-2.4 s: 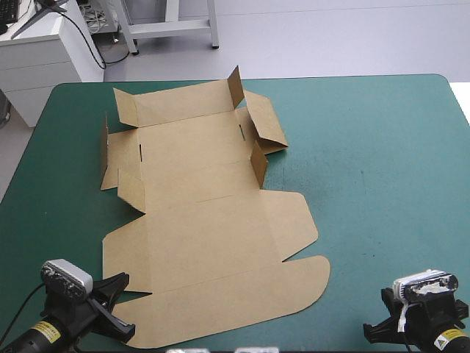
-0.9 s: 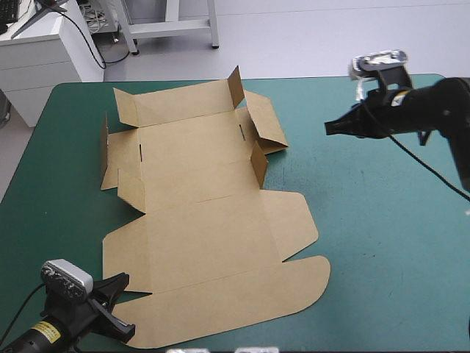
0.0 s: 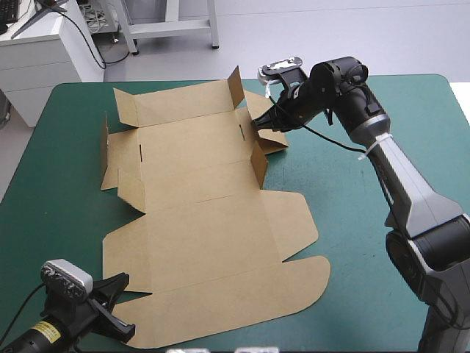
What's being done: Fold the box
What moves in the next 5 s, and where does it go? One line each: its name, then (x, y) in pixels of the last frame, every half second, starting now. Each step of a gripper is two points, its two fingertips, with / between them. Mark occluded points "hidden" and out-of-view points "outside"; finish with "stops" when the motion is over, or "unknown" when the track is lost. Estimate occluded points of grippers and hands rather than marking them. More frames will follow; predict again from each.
brown cardboard box: (207, 210) (207, 210) (207, 210) (207, 210) (211, 211) (222, 212) (214, 225) (216, 243) (228, 245) (223, 253) (229, 249)
right gripper: (257, 128)/(283, 128) (254, 144)/(277, 144) (254, 155)/(273, 155) (256, 163)/(268, 162) (260, 163)/(266, 161) (263, 161)/(268, 159) (244, 163)/(247, 159) (238, 175)/(240, 171) (246, 177)/(248, 174) (231, 180)/(233, 176) (232, 176)/(233, 168)

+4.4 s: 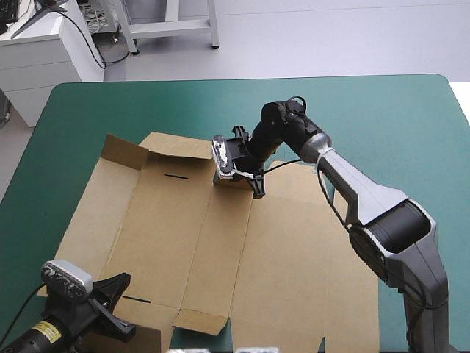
left gripper: (84, 270)/(129, 276) (84, 270)/(129, 276) (84, 270)/(130, 276) (84, 270)/(130, 276) (84, 270)/(130, 276) (84, 270)/(130, 276) (105, 226)/(136, 235) (62, 177)/(71, 191) (69, 198)/(75, 206) (78, 222)/(84, 224) (91, 244)/(96, 240)
right gripper: (231, 181)/(233, 177) (232, 176)/(233, 170) (234, 174)/(237, 158) (299, 166)/(314, 155) (364, 158)/(390, 153) (408, 190)/(445, 188) (409, 254)/(449, 252) stops

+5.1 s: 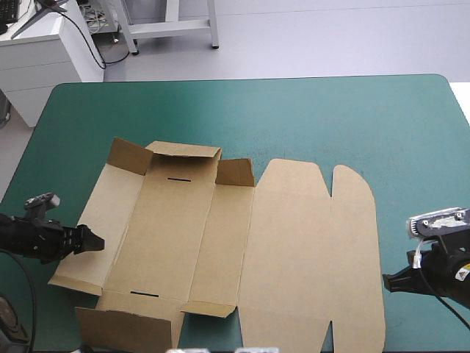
brown cardboard box: (230, 252) (234, 251) (239, 251) (232, 245) (245, 232) (276, 235) (283, 229) (283, 233) stops
left gripper: (98, 249)/(104, 244) (109, 250)/(115, 248) (111, 253)/(116, 252) (105, 235)/(110, 235) (141, 171)/(144, 173) (218, 140)/(219, 144) (234, 126)/(234, 130) (232, 134)/(233, 139) (228, 142)/(230, 146) stops
right gripper: (408, 254)/(449, 252) (408, 254)/(448, 253) (408, 254)/(448, 253) (408, 254)/(448, 253) (408, 254)/(448, 253) (402, 255)/(443, 254) (399, 255)/(441, 253) (399, 254)/(441, 252) (394, 255)/(432, 253) (379, 255)/(400, 255) (367, 235)/(374, 235)

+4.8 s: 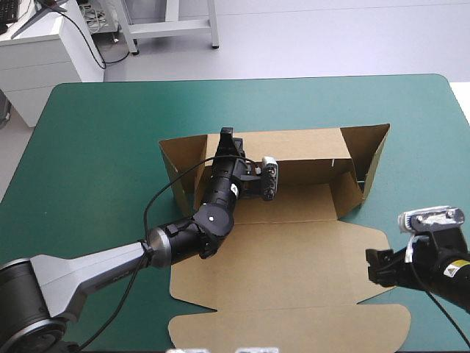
right gripper: (366, 252)/(374, 252) (368, 204)/(374, 204) (369, 156)/(375, 156) (370, 111)/(375, 112) (364, 120)/(369, 121) (362, 135)/(367, 136) (359, 157)/(364, 159) (351, 180)/(356, 183) (338, 184)/(342, 187) (326, 177)/(331, 181) (329, 179)/(341, 179)

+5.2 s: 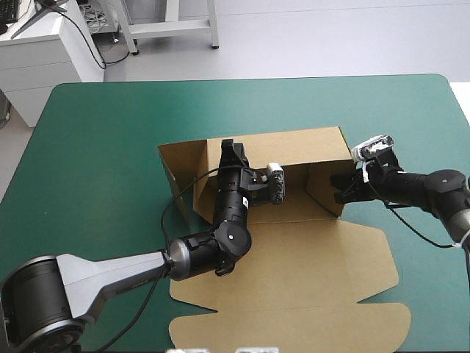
brown cardboard box: (278, 237) (281, 236) (281, 235) (279, 235) (282, 235) (282, 235) (278, 235) (274, 232) (273, 231) (273, 231) (273, 225)
left gripper: (231, 146)/(233, 150) (232, 146)/(233, 150) (230, 145)/(232, 151) (239, 147)/(241, 168) (266, 153)/(265, 179) (214, 143)/(222, 164) (75, 115)/(103, 119) (37, 134)/(73, 136) (38, 153)/(72, 154) (56, 163)/(84, 165) (67, 164)/(90, 166)
right gripper: (330, 179)/(345, 179) (335, 176)/(349, 175) (332, 175)/(343, 174) (329, 174)/(337, 173) (326, 172)/(334, 171) (325, 168)/(333, 167) (326, 162)/(335, 162) (312, 150)/(326, 148) (309, 113)/(324, 112) (310, 153)/(329, 150) (317, 154)/(324, 152)

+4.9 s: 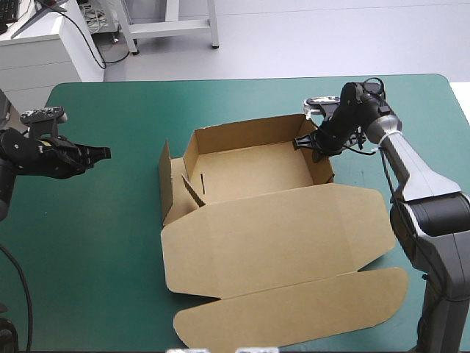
brown cardboard box: (275, 232) (269, 202) (264, 200) (258, 199) (243, 204) (222, 215) (209, 227) (202, 235) (202, 235) (221, 224) (234, 238)
left gripper: (62, 163)/(87, 165) (82, 165)/(99, 168) (123, 154)/(133, 154) (155, 145)/(159, 142) (158, 142)/(163, 139) (151, 150)/(156, 147) (132, 174)/(138, 173) (120, 187)/(131, 185) (113, 186)/(123, 185) (147, 162)/(154, 162) (175, 174)/(181, 174)
right gripper: (315, 159)/(322, 157) (324, 135)/(330, 134) (321, 127)/(328, 126) (314, 122)/(321, 121) (293, 127)/(301, 126) (268, 135)/(275, 134) (249, 144)/(256, 143) (244, 151)/(251, 150) (249, 153)/(256, 152) (279, 153)/(285, 152) (295, 174)/(301, 173)

